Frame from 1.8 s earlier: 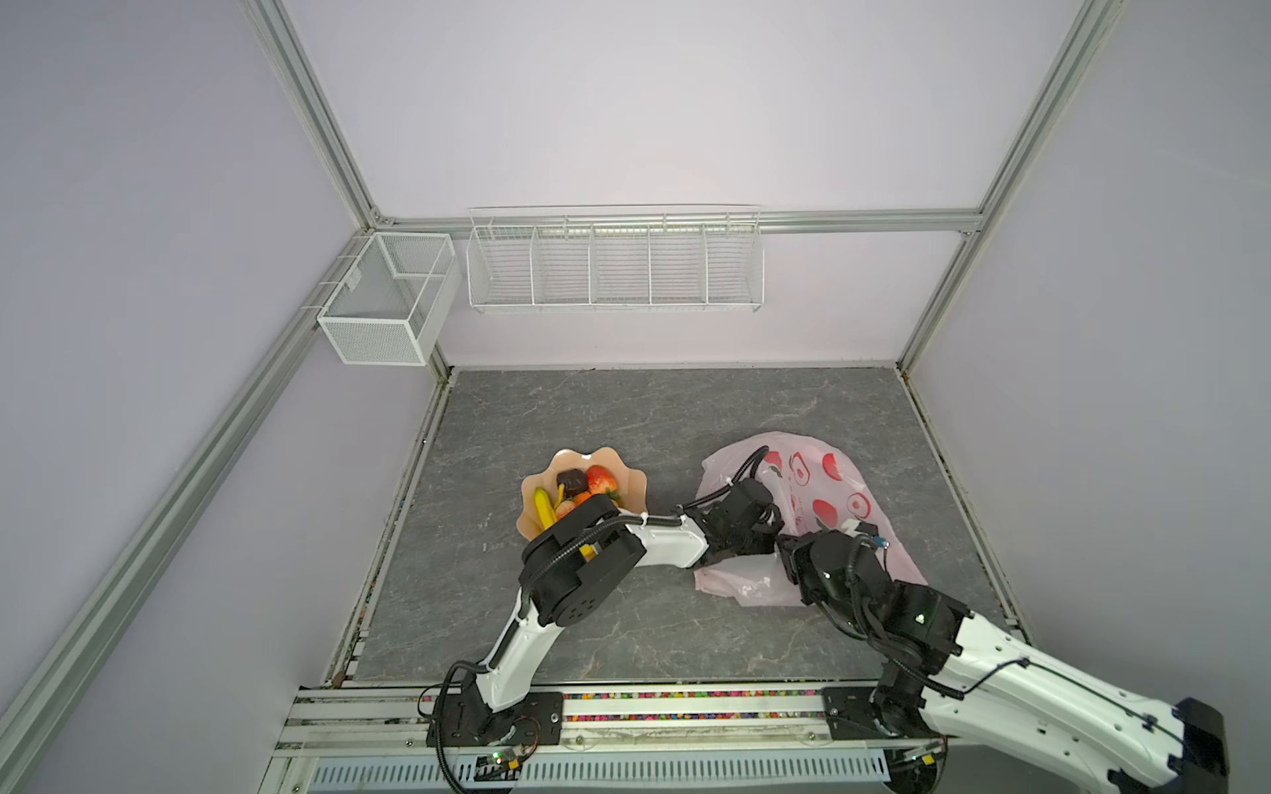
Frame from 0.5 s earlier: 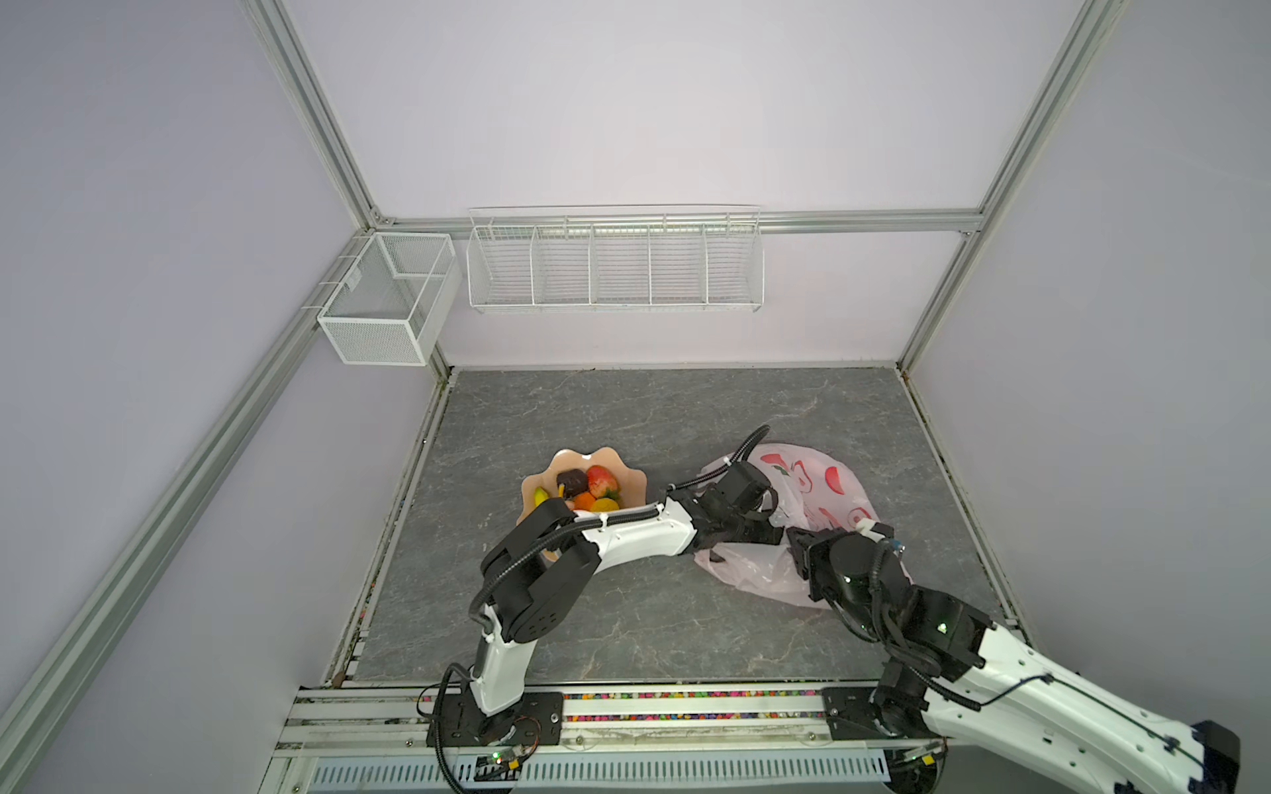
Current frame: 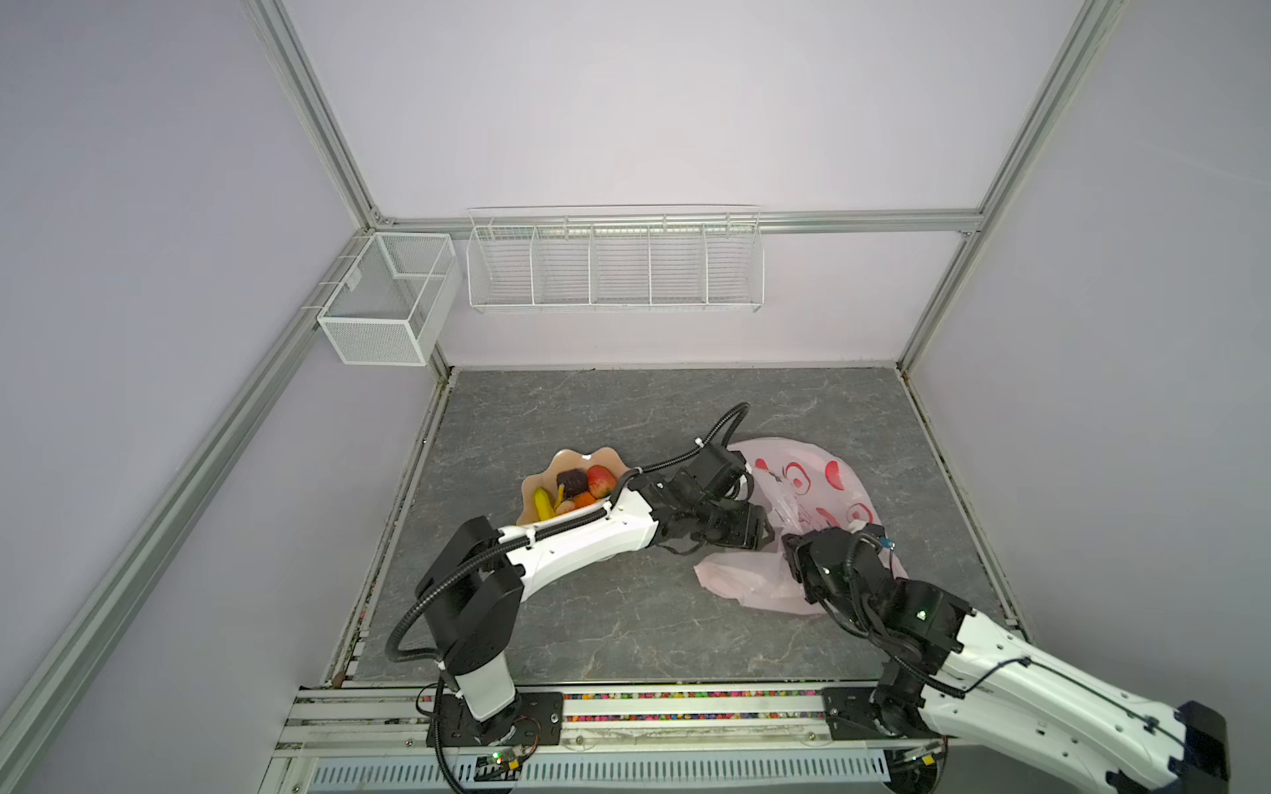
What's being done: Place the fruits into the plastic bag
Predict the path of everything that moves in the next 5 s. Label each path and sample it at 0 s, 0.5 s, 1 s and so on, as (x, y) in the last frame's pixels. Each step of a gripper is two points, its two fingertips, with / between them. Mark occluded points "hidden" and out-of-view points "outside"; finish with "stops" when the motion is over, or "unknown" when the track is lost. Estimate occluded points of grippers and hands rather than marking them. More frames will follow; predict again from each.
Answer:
small red fruit: hidden hidden (576, 526) (576, 526) (576, 526) (578, 526) (581, 515) (630, 526) (689, 544) (713, 548) hidden
left gripper: (775, 542)/(775, 520) (723, 530)/(721, 512) (635, 507)/(633, 485) (590, 512)/(580, 496) (592, 520)/(562, 521) (590, 523)/(565, 525) (593, 511)/(569, 515) (636, 528)/(629, 522) (689, 554)/(703, 534) (720, 563)/(733, 542) (743, 572)/(755, 552)

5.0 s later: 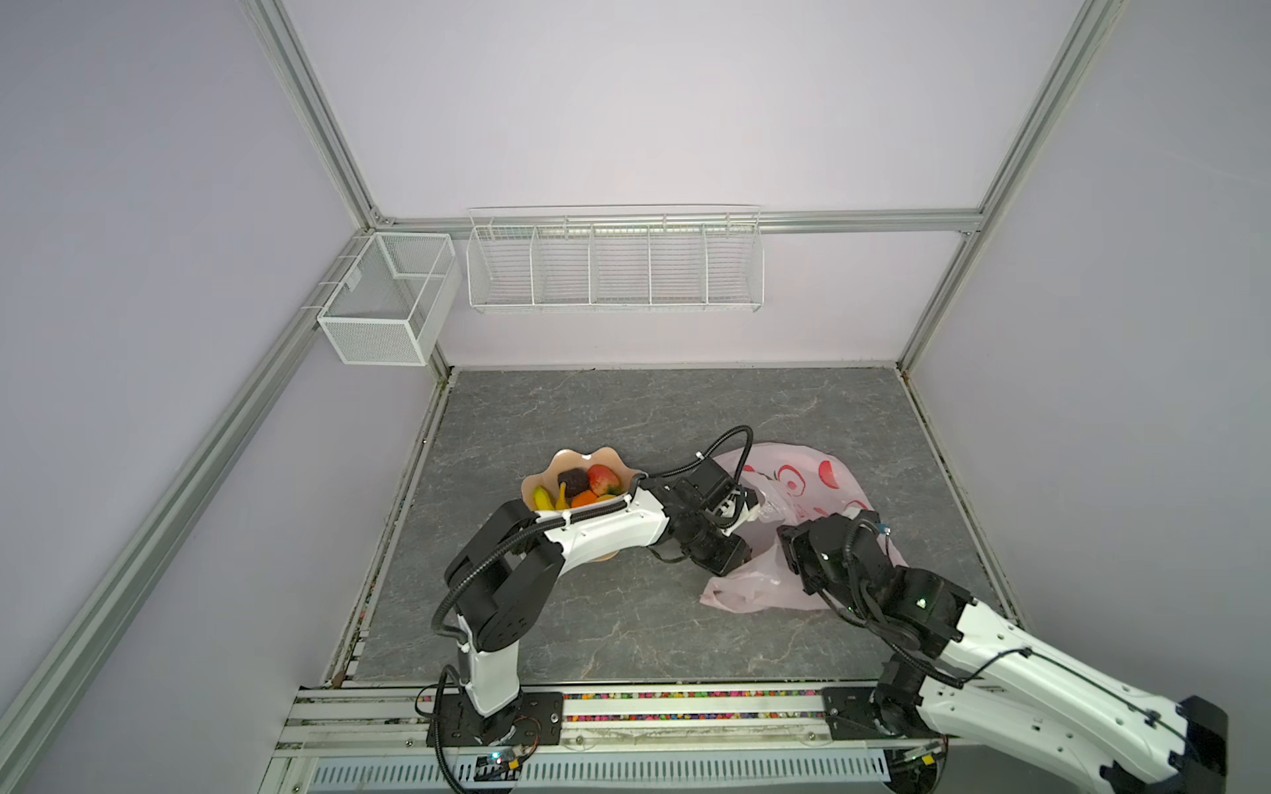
pink plastic bag: (796, 526) (793, 524) (798, 525) (798, 526) (789, 531) (773, 540) (760, 546) stops
left gripper: (743, 572)/(755, 552) (776, 547)/(783, 529) (794, 541)/(798, 521) (799, 538)/(802, 517) (778, 535)/(780, 515) (745, 526)/(745, 505) (729, 503)/(724, 482) (736, 471)/(726, 452) (704, 474)/(694, 455) (622, 508)/(616, 486) (622, 509)/(605, 502)

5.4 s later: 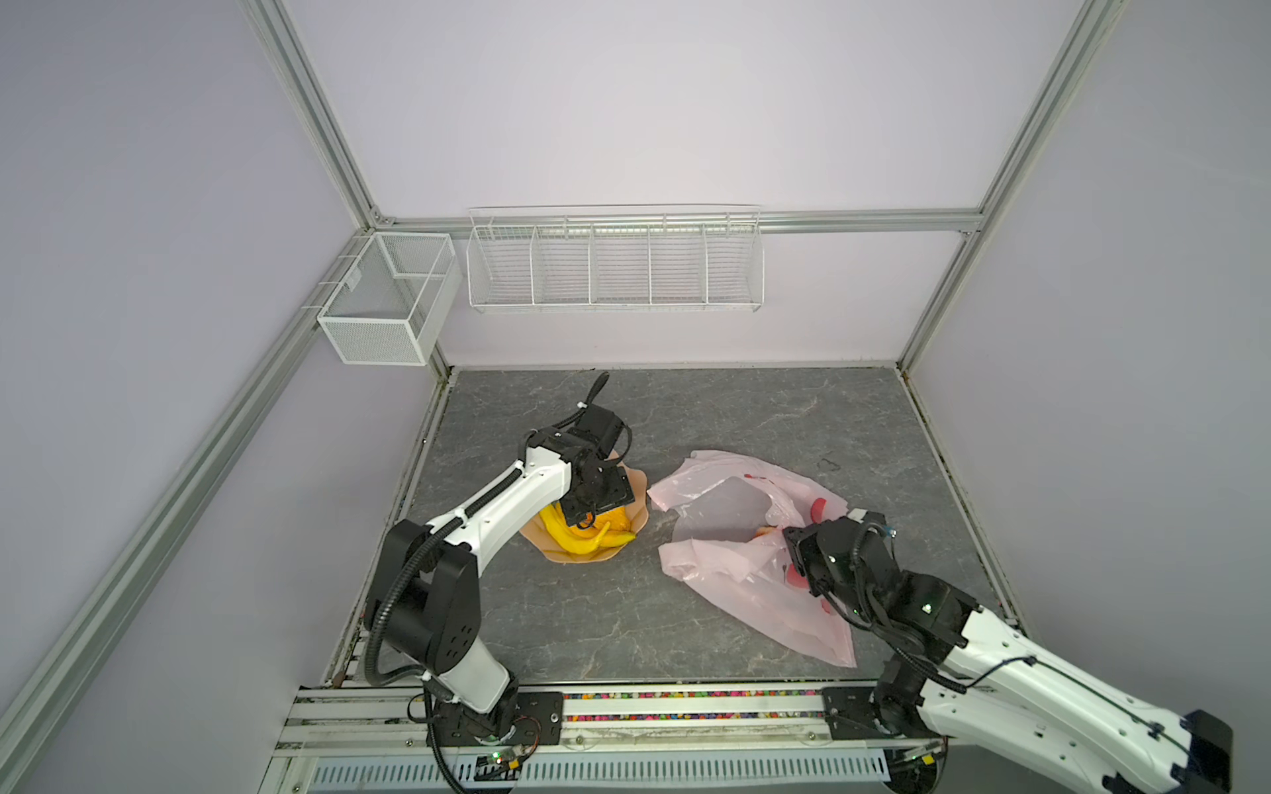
yellow mango: (610, 512) (613, 515) (612, 513) (611, 494) (644, 472) (706, 483) (737, 516) hidden hidden hidden hidden
left gripper: (628, 504)/(598, 516) (629, 509)/(599, 523) (626, 506)/(599, 519) (624, 487)/(600, 498) (656, 470)/(645, 471) (715, 490)/(718, 476) (741, 528)/(747, 510) (749, 554)/(759, 534) (769, 548)/(775, 528) (788, 543)/(793, 523) (792, 542)/(796, 517)

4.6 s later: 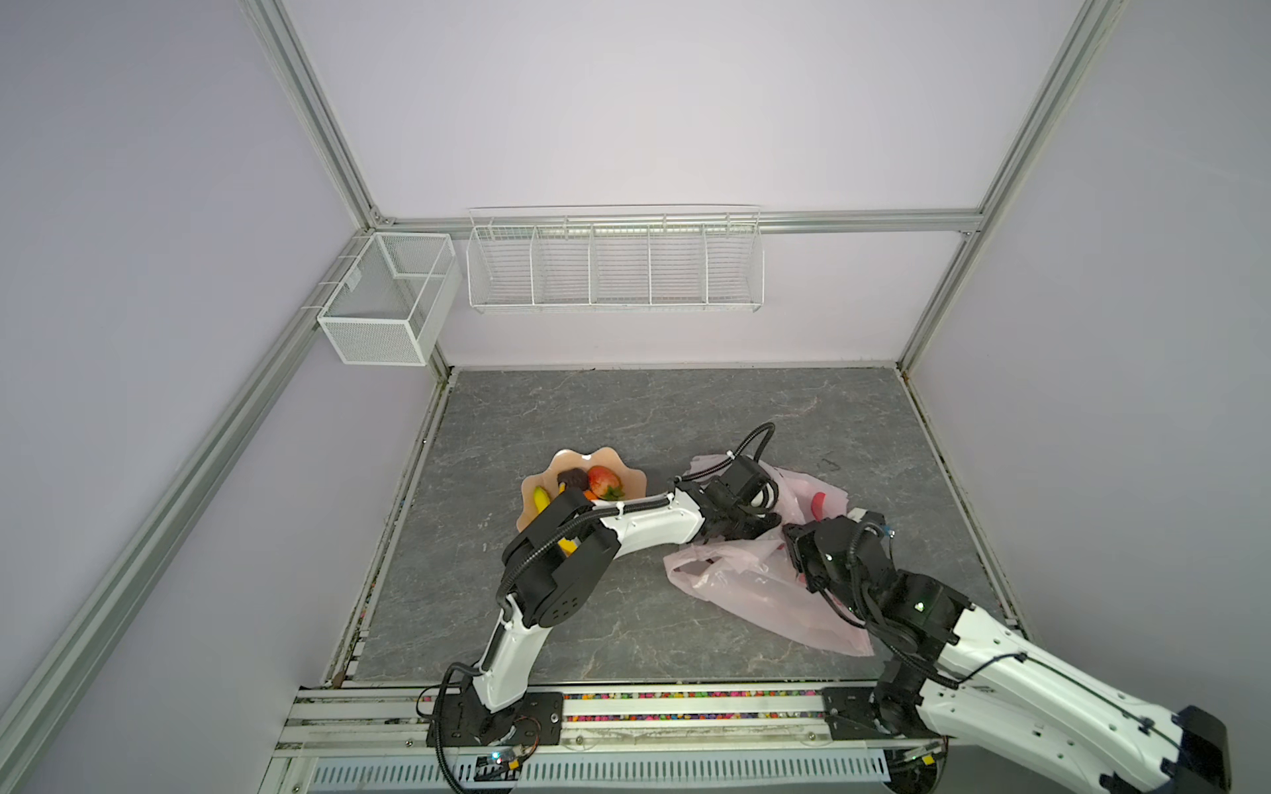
pink plastic bag: (775, 552) (776, 550) (772, 549) (763, 550) (763, 549) (762, 545) (762, 542) (764, 547) (761, 544) (758, 544) (748, 547)
left gripper: (792, 542)/(796, 522) (792, 542)/(796, 516) (776, 526)/(778, 503) (757, 508)/(755, 486) (752, 481)/(745, 460) (749, 451)/(738, 433) (749, 426)/(735, 413) (750, 416)/(732, 411) (750, 400)/(732, 395) (732, 415)/(717, 404) (700, 474)/(689, 457)

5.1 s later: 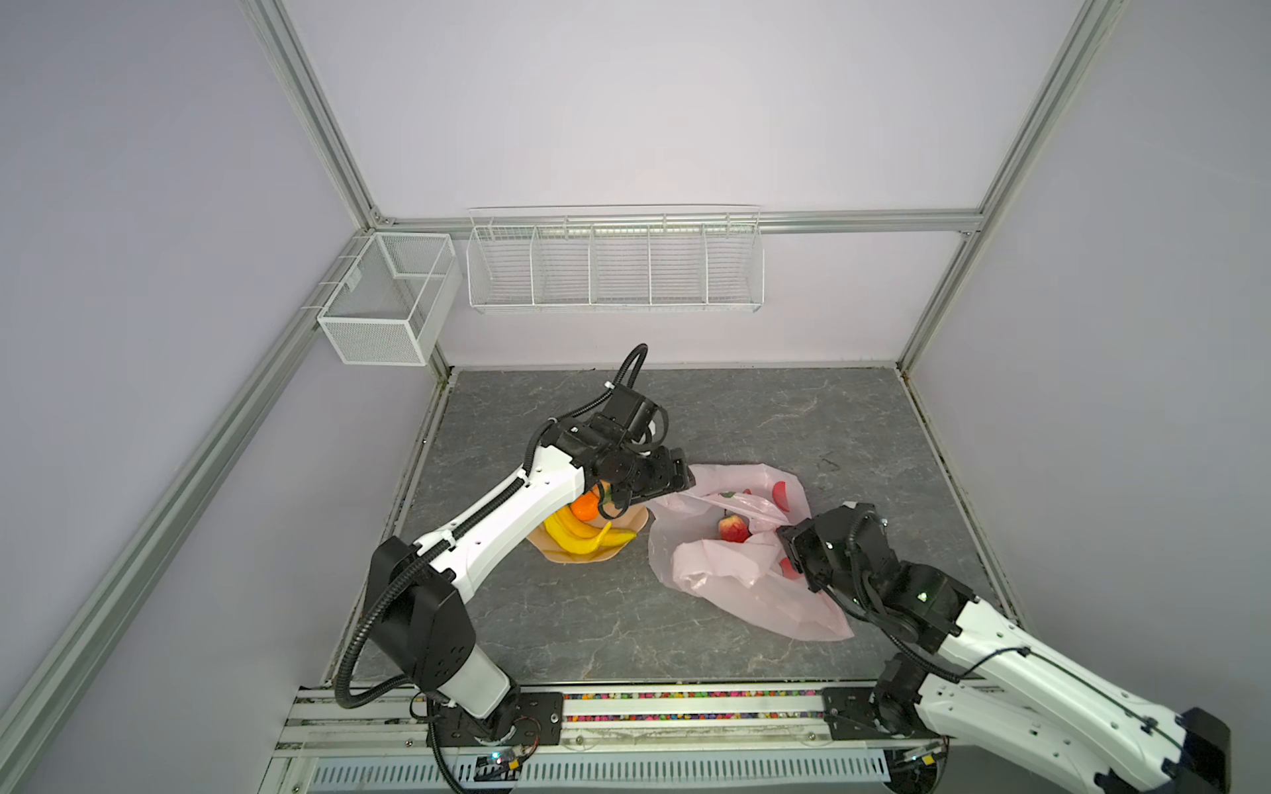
pink plastic bag: (747, 548) (740, 547) (734, 546) (753, 546) (775, 545) (776, 540) (782, 531) stops
small red fruit: (735, 528) (724, 531) (710, 534) (711, 532) hidden hidden hidden hidden hidden (771, 518) (773, 521)
red apple-like fruit: hidden hidden (740, 530) (745, 530) hidden hidden hidden hidden hidden (799, 517) (800, 521)
left gripper: (695, 482)/(685, 464) (685, 503)/(678, 488) (688, 508)/(682, 496) (728, 521)/(725, 510) (742, 555)/(747, 545) (725, 590)/(731, 581) (723, 619)/(731, 610) (681, 564)/(680, 551) (636, 503)/(626, 486) (622, 493)/(597, 489) (628, 484)/(596, 495)
right gripper: (775, 532)/(781, 526) (773, 531)/(779, 525) (777, 527)/(782, 521) (794, 524)/(800, 518) (802, 515)/(807, 509) (792, 503)/(798, 497) (800, 478)/(806, 472) (819, 494)/(825, 488) (839, 513)/(845, 507) (836, 523)/(842, 514) (832, 527)/(840, 514)

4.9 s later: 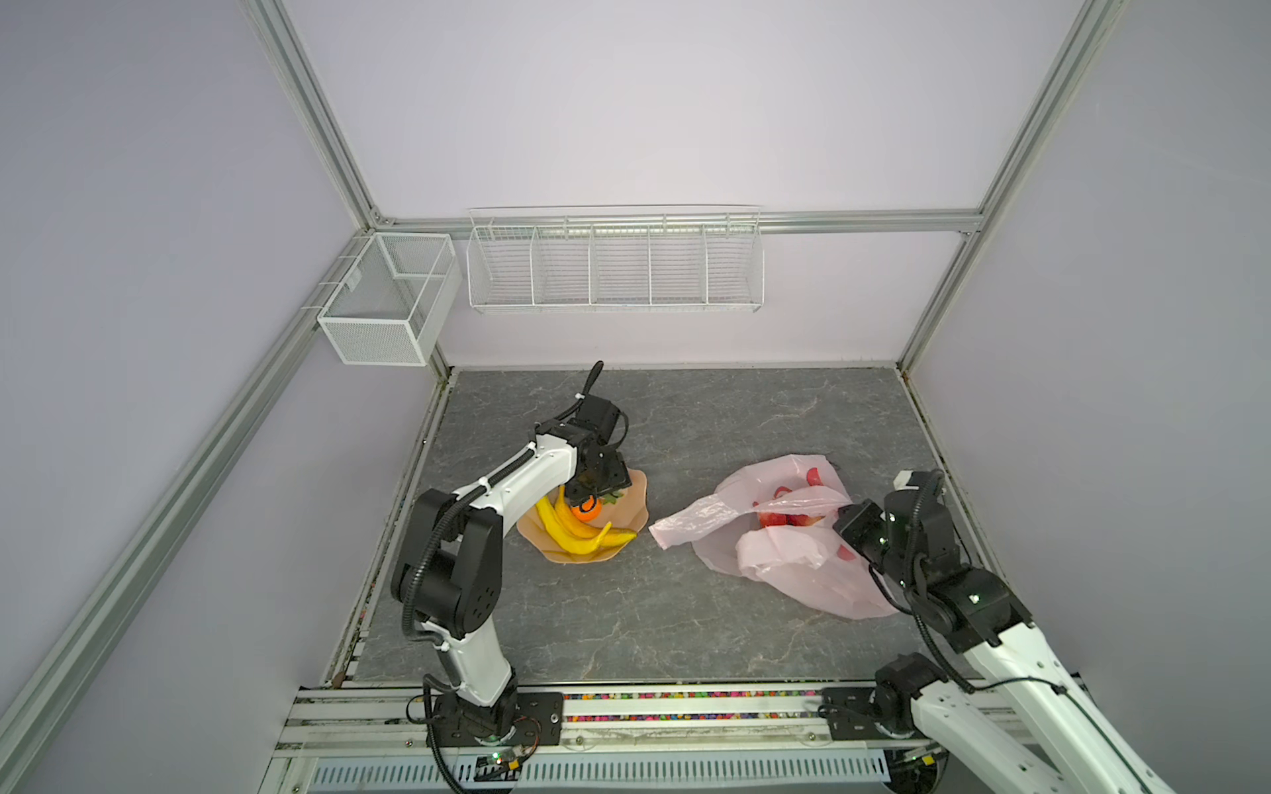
red strawberry with green leaves: (608, 486) (614, 492) (615, 497) (614, 482) (656, 487) (714, 520) (759, 562) (777, 558) (786, 559) (785, 569) (786, 572)
left gripper: (628, 484)/(596, 494) (630, 482)/(598, 496) (628, 486)/(601, 498) (624, 470)/(600, 482) (660, 483)/(655, 476) (713, 523)/(726, 501) (758, 565)/(773, 543) (780, 559)/(792, 538) (798, 547)/(804, 522) (776, 541)/(778, 510) (751, 516)/(752, 484)
right gripper: (832, 526)/(840, 514) (832, 532)/(838, 516) (830, 532)/(836, 516) (829, 535)/(833, 518) (826, 544)/(826, 523) (825, 551)/(822, 526) (827, 552)/(822, 527) (827, 555)/(820, 532) stops

